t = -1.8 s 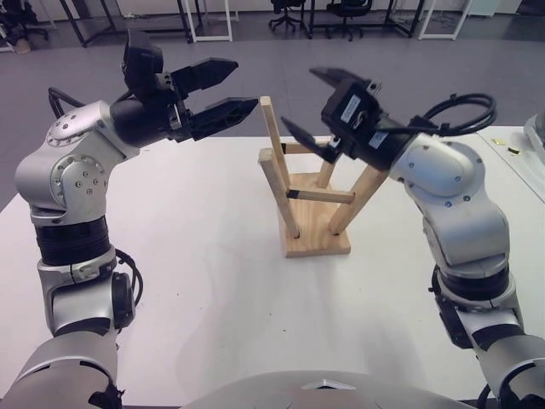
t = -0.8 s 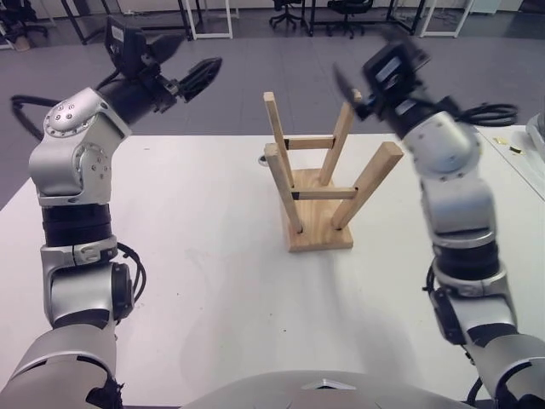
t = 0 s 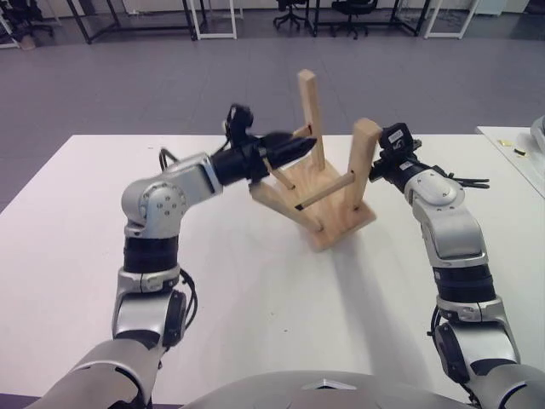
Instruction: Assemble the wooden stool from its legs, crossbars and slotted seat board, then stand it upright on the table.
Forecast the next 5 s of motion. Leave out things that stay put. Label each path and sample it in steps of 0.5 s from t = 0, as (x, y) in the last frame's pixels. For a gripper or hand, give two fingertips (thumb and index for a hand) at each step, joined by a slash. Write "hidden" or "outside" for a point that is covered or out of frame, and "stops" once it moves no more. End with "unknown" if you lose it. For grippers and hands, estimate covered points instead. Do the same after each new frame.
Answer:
wooden stool: (324, 177) (316, 177) (316, 177) (319, 180) (271, 198) (252, 201) (269, 207) (286, 213) (301, 221) (306, 230) (307, 230)
left gripper: (316, 141)/(294, 135) (294, 146)/(271, 147) (269, 127)/(244, 127) (263, 126)/(238, 128) (254, 124)/(229, 127) (272, 135)/(247, 135) (285, 178)/(263, 163) (297, 221)/(280, 190) (301, 252)/(287, 209) (264, 241)/(252, 204) (219, 266)/(213, 237)
right gripper: (361, 166)/(378, 142) (353, 132)/(383, 130) (354, 158)/(380, 149) (356, 188)/(380, 181) (326, 249)/(331, 221) (333, 201)/(341, 180) (339, 206)/(342, 183) (346, 210)/(342, 186) (352, 221)/(344, 194) (360, 259)/(356, 227) (376, 294)/(374, 260)

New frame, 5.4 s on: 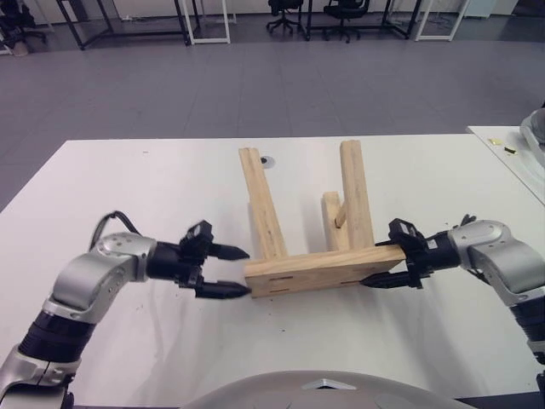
wooden stool: (314, 232) (302, 231) (305, 219) (306, 172) (311, 106) (343, 122) (334, 124) (325, 127) (320, 130) (335, 131) (335, 135)
left gripper: (252, 291)/(250, 256) (257, 304)/(251, 270) (261, 262)/(257, 246) (255, 181)/(251, 171) (235, 56)/(236, 70) (227, 52)/(223, 60) (236, 71)/(231, 79) (245, 90)/(239, 98) (253, 105)/(247, 113) (249, 110)/(245, 118) (246, 116)/(242, 125)
right gripper: (359, 282)/(362, 252) (345, 281)/(352, 254) (342, 267)/(349, 249) (339, 194)/(347, 185) (346, 75)/(348, 92) (379, 89)/(378, 105) (368, 94)/(369, 110) (357, 98)/(360, 115) (358, 112)/(361, 124) (376, 125)/(377, 135) (374, 130)/(374, 145)
passerby's hand: outside outside (492, 20)/(493, 28) outside outside outside outside outside (30, 86)/(26, 93) outside outside

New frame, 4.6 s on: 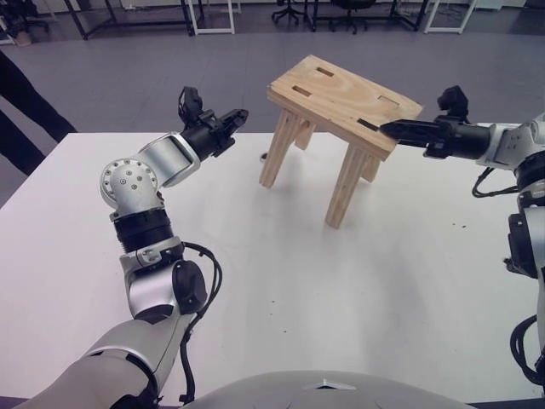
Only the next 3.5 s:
left gripper: (248, 111)/(244, 118) (246, 118)/(241, 126) (235, 115)/(232, 130) (226, 103)/(234, 140) (235, 201)/(251, 245) (223, 207)/(247, 245) (217, 199)/(242, 237) (213, 191)/(238, 229)
right gripper: (380, 127)/(381, 137) (372, 131)/(372, 147) (441, 67)/(429, 88) (355, 100)/(349, 109) (336, 230)/(360, 222) (339, 225)/(365, 222) (341, 221)/(368, 220) (343, 217)/(370, 218)

